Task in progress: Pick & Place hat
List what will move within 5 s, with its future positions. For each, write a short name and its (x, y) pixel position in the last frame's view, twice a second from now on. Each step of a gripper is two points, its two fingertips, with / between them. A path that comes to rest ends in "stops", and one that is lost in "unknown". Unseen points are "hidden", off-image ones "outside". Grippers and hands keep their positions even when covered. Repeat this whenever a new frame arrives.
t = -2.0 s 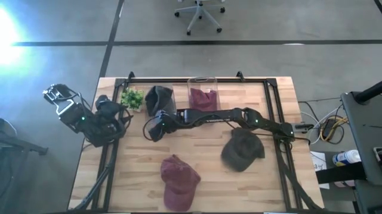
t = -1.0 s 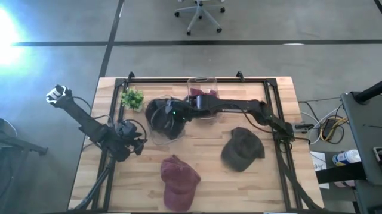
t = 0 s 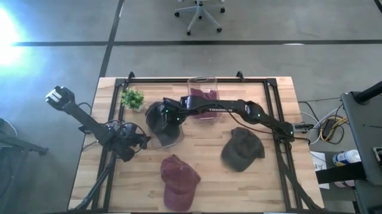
black cap: (164, 123) (165, 124) (166, 125) (167, 125) (167, 125) (167, 125) (167, 125) (172, 119) (172, 118) (168, 110) (168, 109)
clear plastic bin: (165, 124) (166, 125) (167, 125) (167, 125) (168, 125) (168, 125) (169, 124) (173, 119) (172, 118) (168, 110) (168, 109)
robot's left gripper: (146, 135)/(151, 137) (148, 135)/(153, 137) (148, 135)/(153, 137) (149, 136)/(154, 140) (142, 131)/(148, 136) (149, 143)/(152, 150) (144, 125)/(150, 131) (148, 107)/(155, 111) (152, 113)/(157, 118) (149, 121)/(153, 127) (154, 127)/(158, 134)
robot's right gripper: (170, 124)/(170, 124) (174, 129)/(174, 129) (171, 116)/(171, 115) (172, 115)/(173, 115) (191, 118)/(193, 115) (209, 147)/(211, 140) (197, 153)/(200, 147) (188, 148)/(192, 142) (178, 146)/(182, 141) (170, 137)/(174, 133) (206, 151)/(209, 145)

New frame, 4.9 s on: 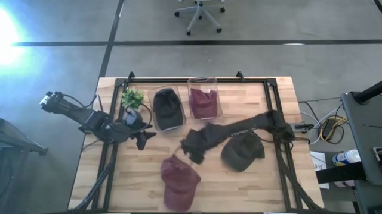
robot's left gripper: (152, 126)/(156, 133) (162, 137)/(164, 145) (170, 156)/(171, 164) (188, 168)/(190, 177) (211, 174)/(215, 182) (218, 173)/(224, 179) (220, 161)/(227, 163) (222, 158)/(229, 157) (224, 156)/(230, 155) stops
robot's right gripper: (199, 146)/(202, 141) (219, 173)/(224, 169) (237, 188)/(243, 184) (246, 185)/(252, 181) (254, 163)/(259, 160) (254, 158)/(260, 155) (253, 158)/(258, 155) (246, 167)/(250, 163) (256, 162)/(259, 157) (260, 153)/(264, 149) (251, 159)/(255, 155)

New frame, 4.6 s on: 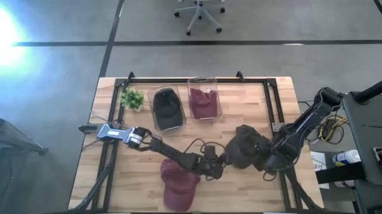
dark gray cap: (245, 147) (242, 145) (239, 143) (235, 141) (224, 129) (211, 114) (195, 95) (188, 78) (196, 65) (199, 62) (197, 66)
robot's left gripper: (225, 156)/(231, 154) (226, 154)/(231, 153) (225, 152)/(231, 151) (225, 145)/(226, 145) (216, 144)/(216, 144) (199, 127)/(199, 127) (189, 99)/(189, 99) (179, 91)/(179, 91) (185, 73)/(185, 73) (178, 73)/(178, 73) (178, 75)/(178, 75)
robot's right gripper: (258, 156)/(262, 152) (248, 160)/(252, 156) (243, 162)/(247, 158) (244, 158)/(247, 154) (250, 146)/(253, 141) (251, 137)/(254, 132) (255, 142)/(258, 137) (241, 136)/(245, 133) (219, 120)/(220, 120) (203, 104)/(203, 103) (200, 98)/(201, 96)

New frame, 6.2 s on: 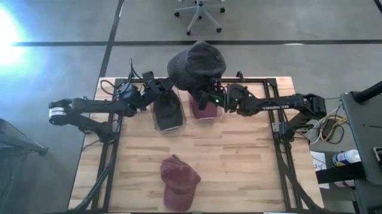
clear plastic bin: (168, 109) (168, 109) (168, 109) (168, 109) (168, 109) (169, 110) (171, 110) (172, 110) (175, 110) stops
dark gray cap: (196, 66) (199, 67) (202, 73) (193, 92) (174, 97) (174, 100) (173, 102) (173, 105) stops
robot's left gripper: (178, 73)/(178, 73) (180, 76)/(180, 76) (181, 86)/(182, 87) (157, 88)/(161, 89) (151, 88)/(155, 89) (148, 91)/(152, 92) (148, 93)/(153, 95) (157, 97)/(163, 99) (163, 98)/(169, 100) (164, 97)/(169, 99) (150, 99)/(156, 101)
robot's right gripper: (186, 87)/(189, 83) (190, 84)/(191, 82) (193, 87)/(193, 87) (192, 105)/(192, 105) (178, 112)/(178, 112) (172, 118)/(172, 118) (175, 123)/(175, 123) (175, 120)/(176, 117) (188, 120)/(189, 114) (186, 105)/(187, 98) (175, 101)/(177, 95)

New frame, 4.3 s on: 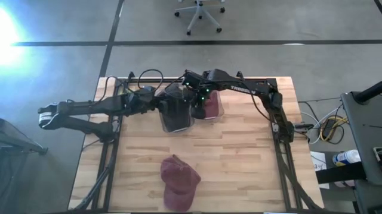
black cap: (175, 111) (175, 111) (174, 112) (173, 118) (173, 123) stops
clear plastic bin: (175, 110) (175, 110) (175, 111) (173, 116) (173, 121) stops
dark gray cap: (174, 105) (174, 106) (173, 108) (171, 114) stops
robot's left gripper: (164, 97)/(169, 100) (154, 97)/(160, 99) (153, 100)/(159, 103) (156, 102)/(162, 104) (161, 108)/(166, 110) (160, 109)/(165, 111) (159, 93)/(165, 97) (166, 118)/(168, 122) (161, 165)/(164, 171) (161, 183)/(165, 189) (165, 174)/(170, 180)
robot's right gripper: (192, 113)/(192, 106) (177, 100)/(179, 94) (178, 111)/(179, 106) (175, 120)/(175, 117) (174, 125)/(174, 123) (177, 115)/(178, 108) (185, 113)/(186, 105) (193, 139)/(194, 130) (200, 167)/(201, 159) (198, 178)/(201, 170) (202, 179)/(207, 173)

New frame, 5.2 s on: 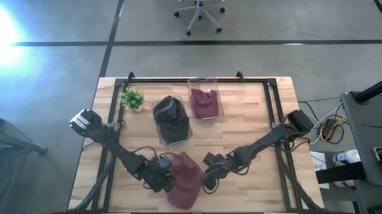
maroon cap: (186, 181) (189, 180) (191, 180) (191, 180) (191, 180) (191, 180) (190, 182) (199, 168) (207, 159) (213, 165) (215, 168)
robot's left gripper: (171, 173)/(175, 179) (180, 166)/(183, 173) (181, 156)/(185, 162) (186, 157)/(190, 163) (184, 161)/(188, 168) (173, 175)/(177, 182) (175, 174)/(179, 180) (177, 167)/(181, 173) (186, 153)/(191, 160) (187, 150)/(192, 157) (190, 152)/(195, 159)
robot's right gripper: (201, 179)/(205, 172) (201, 173)/(205, 167) (199, 174)/(202, 167) (198, 174)/(200, 167) (198, 172)/(200, 165) (197, 172)/(199, 167) (199, 176)/(199, 175) (207, 177)/(207, 177) (214, 149)/(214, 149) (223, 170)/(223, 170) (226, 148)/(226, 148)

